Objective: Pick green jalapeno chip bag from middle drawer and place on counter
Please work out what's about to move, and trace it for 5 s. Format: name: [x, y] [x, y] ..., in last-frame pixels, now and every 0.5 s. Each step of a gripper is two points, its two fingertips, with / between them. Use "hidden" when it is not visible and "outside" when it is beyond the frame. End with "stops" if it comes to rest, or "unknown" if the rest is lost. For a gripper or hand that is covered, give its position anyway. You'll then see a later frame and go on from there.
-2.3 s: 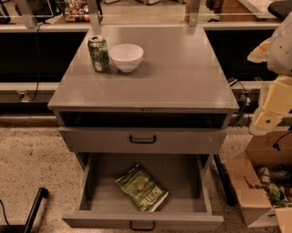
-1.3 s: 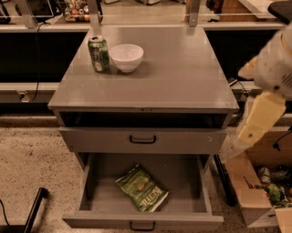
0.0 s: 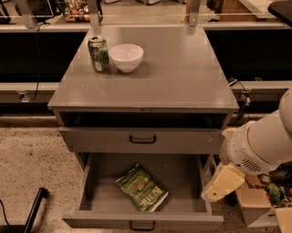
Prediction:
robot gripper with cream fingers: [203, 198]/[223, 133] [180, 197]/[200, 141] [166, 198]/[186, 145] [163, 195]/[184, 143] [150, 197]/[171, 146] [148, 197]/[167, 148] [146, 199]/[165, 152] [144, 207]/[160, 162] [145, 213]/[160, 170] [144, 208]/[159, 169] [145, 205]/[159, 170]

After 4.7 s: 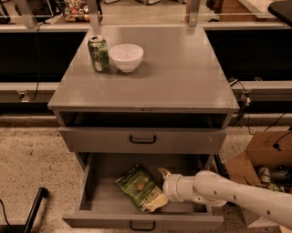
green jalapeno chip bag: [142, 188] [142, 188] [142, 188] [142, 188] [138, 189] [138, 189] [140, 187] [152, 177] [158, 169] [167, 159] [176, 141]
robot gripper with cream fingers: [144, 207]/[158, 169] [146, 205]/[159, 171] [148, 204]/[159, 176] [150, 203]/[159, 181] [151, 195]/[154, 190] [150, 193]/[153, 190] [150, 187]/[152, 184] [157, 172]/[159, 170] [166, 157]/[168, 155] [175, 142]/[177, 139] [183, 123]/[185, 119]

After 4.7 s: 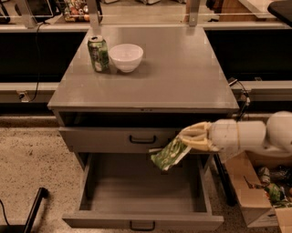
green jalapeno chip bag: [171, 153] [178, 135] [182, 113] [188, 95] [189, 88] [187, 84] [182, 77] [177, 73] [176, 71] [175, 70] [173, 74]
robot gripper with cream fingers: [178, 137]/[180, 134] [186, 116]/[188, 112] [190, 91]/[192, 88] [194, 69]/[196, 65] [193, 58]/[195, 54] [189, 53]/[191, 49] [185, 49]/[187, 46] [181, 47]/[183, 44] [181, 46]/[183, 43] [181, 46]/[183, 44] [179, 56]/[186, 34]

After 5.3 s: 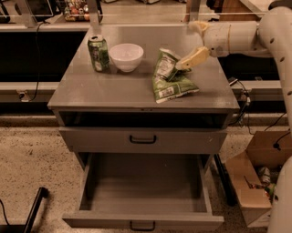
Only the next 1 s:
robot gripper with cream fingers: [177, 67]/[189, 25] [184, 60]/[194, 12] [191, 53]/[199, 0]

